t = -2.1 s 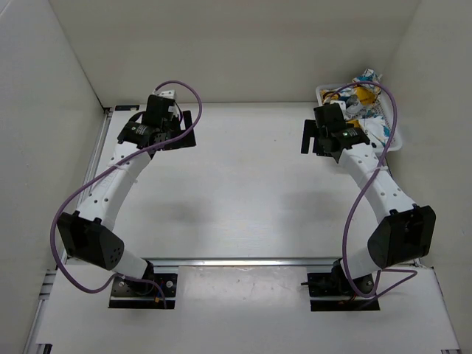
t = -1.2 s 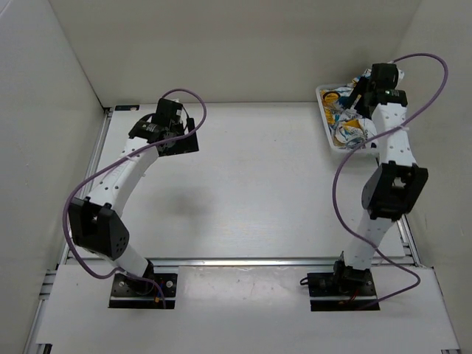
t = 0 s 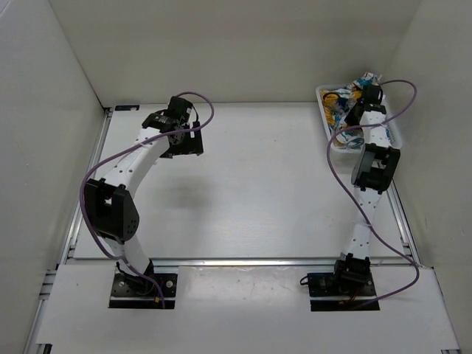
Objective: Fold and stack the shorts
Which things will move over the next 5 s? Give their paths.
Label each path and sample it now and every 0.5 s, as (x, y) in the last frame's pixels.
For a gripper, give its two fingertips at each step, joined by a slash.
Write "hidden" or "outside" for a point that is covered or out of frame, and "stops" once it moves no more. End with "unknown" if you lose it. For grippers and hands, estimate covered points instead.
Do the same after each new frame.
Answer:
white, yellow and teal printed shorts: (357, 114) (360, 106) (296, 150) (261, 183) (253, 192) (245, 171) (226, 116) (230, 135) (232, 150) stops
robot's left gripper: (174, 157)/(198, 154) (198, 162)/(223, 162) (137, 140)/(160, 127) (177, 184)/(194, 179) (190, 208)/(210, 201) (200, 181)/(200, 181) (161, 83)/(161, 83) (153, 175)/(169, 166) (166, 201)/(180, 191) (175, 206)/(187, 197) (182, 194)/(182, 194)
robot's right gripper: (350, 124)/(350, 124) (377, 59)/(377, 59) (266, 84)/(276, 83) (293, 144)/(293, 144) (265, 171)/(287, 174) (266, 156)/(266, 156) (283, 67)/(283, 67) (319, 172)/(337, 175) (298, 185)/(305, 189) (294, 175)/(306, 185) (289, 169)/(299, 179)

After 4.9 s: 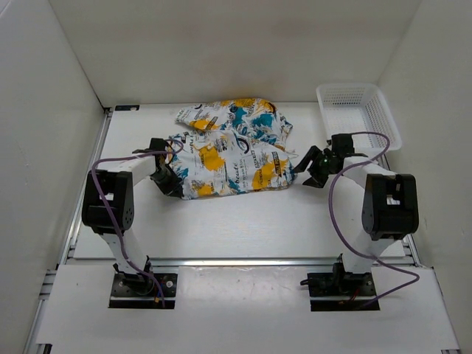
white, yellow and teal printed shorts: (232, 150) (232, 148) (232, 135) (231, 146) (225, 170) (225, 171) (227, 167) (228, 158) (233, 164) (234, 166) (228, 152)
robot's left gripper: (182, 196)/(182, 196) (177, 180)/(177, 180) (167, 136)/(167, 136) (155, 153)/(157, 152) (152, 194)/(160, 186) (158, 221)/(172, 207) (165, 205)/(165, 205) (165, 197)/(165, 197) (170, 191)/(170, 191) stops
robot's right gripper: (292, 172)/(303, 182) (283, 175)/(285, 177) (290, 126)/(290, 126) (303, 149)/(308, 150) (302, 190)/(313, 195) (285, 208)/(296, 218) (281, 205)/(282, 207) (286, 181)/(286, 181) (294, 187)/(304, 190) (286, 213)/(297, 221) (283, 204)/(283, 204)

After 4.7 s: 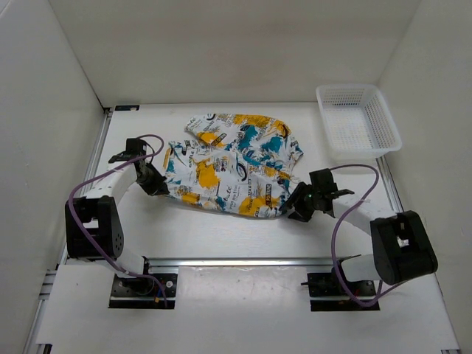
white, yellow and teal printed shorts: (234, 166) (223, 139) (210, 129) (201, 159) (208, 181) (216, 170) (209, 115) (233, 163) (234, 179) (232, 184) (232, 184)
robot's left gripper: (168, 192)/(168, 192) (161, 161)/(161, 161) (110, 80)/(110, 80) (84, 97)/(84, 97) (147, 96)/(147, 96) (160, 102)/(160, 102) (129, 65)/(129, 65) (139, 188)/(157, 176) (153, 185)/(153, 185) (182, 165)/(187, 163) (188, 162)/(199, 158)
robot's right gripper: (281, 208)/(289, 215) (287, 157)/(287, 157) (308, 104)/(308, 104) (321, 124)/(321, 124) (289, 143)/(289, 143) (280, 137)/(280, 137) (294, 95)/(294, 95) (304, 178)/(317, 180) (304, 190)/(313, 192) (297, 195)/(310, 199) (292, 197)/(312, 205)

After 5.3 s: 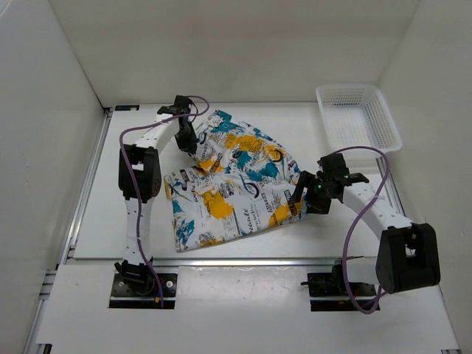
white, yellow and teal printed shorts: (232, 184) (233, 180) (231, 170) (229, 159) stops
robot's left gripper: (195, 153)/(195, 153) (192, 149)/(192, 149) (193, 108)/(193, 108) (173, 134)/(184, 128) (165, 147)/(168, 146) (171, 147)/(174, 145) (173, 150)/(178, 148) (175, 148)/(175, 148) (175, 116)/(175, 116) (162, 135)/(177, 124) (155, 183)/(164, 175)
robot's right gripper: (289, 202)/(307, 210) (294, 202)/(294, 202) (293, 188)/(294, 189) (280, 180)/(299, 185) (283, 183)/(302, 187) (284, 184)/(303, 188) (284, 184)/(303, 188) (284, 184)/(303, 188) (282, 185)/(305, 190) stops

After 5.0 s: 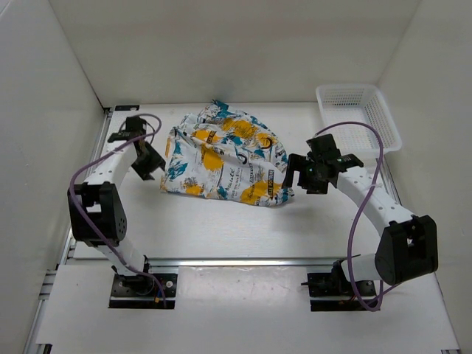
white, yellow and teal printed shorts: (226, 156) (226, 156) (226, 156) (226, 156) (226, 156) (226, 156) (226, 156) (229, 153) (228, 153) (228, 151) (227, 132)
robot's left gripper: (154, 178)/(163, 170) (159, 197)/(168, 189) (163, 194)/(172, 187) (158, 187)/(168, 179) (158, 198)/(170, 189) (162, 193)/(167, 189) (165, 190)/(165, 190) (165, 159)/(165, 159) (167, 163)/(167, 163) (166, 166)/(166, 166) (138, 104)/(138, 104)
robot's right gripper: (283, 186)/(306, 191) (283, 188)/(305, 192) (283, 187)/(305, 192) (283, 188)/(305, 192) (283, 189)/(305, 194) (283, 189)/(305, 194) (284, 188)/(306, 193) (280, 198)/(297, 207) (280, 197)/(290, 204) (283, 190)/(283, 190) (311, 125)/(311, 125)

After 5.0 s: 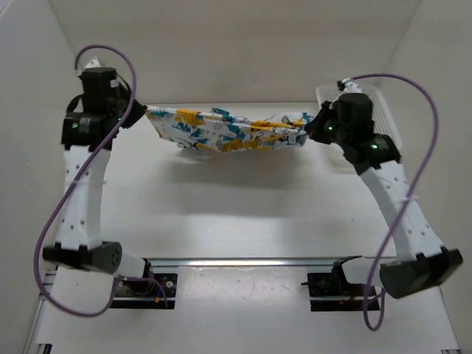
white, yellow and teal printed shorts: (227, 131) (225, 156) (225, 184) (228, 180) (227, 174) (223, 158) (211, 144) (223, 167) (221, 171) (220, 167) (220, 172)
robot's left gripper: (142, 107)/(142, 107) (84, 111)/(84, 111) (123, 91)/(123, 91) (168, 100)/(168, 100) (157, 106)/(157, 106) (137, 86)/(137, 86) (69, 98)/(69, 98) (68, 98)/(68, 98) (134, 66)/(134, 66) (144, 99)/(144, 99) (150, 108)/(150, 108)
robot's right gripper: (308, 127)/(308, 127) (341, 125)/(341, 125) (321, 134)/(321, 134) (294, 139)/(294, 139) (286, 131)/(286, 131) (302, 117)/(302, 117) (336, 111)/(336, 111) (357, 112)/(357, 112) (307, 113)/(307, 113) (272, 119)/(272, 119) (277, 131)/(277, 131)

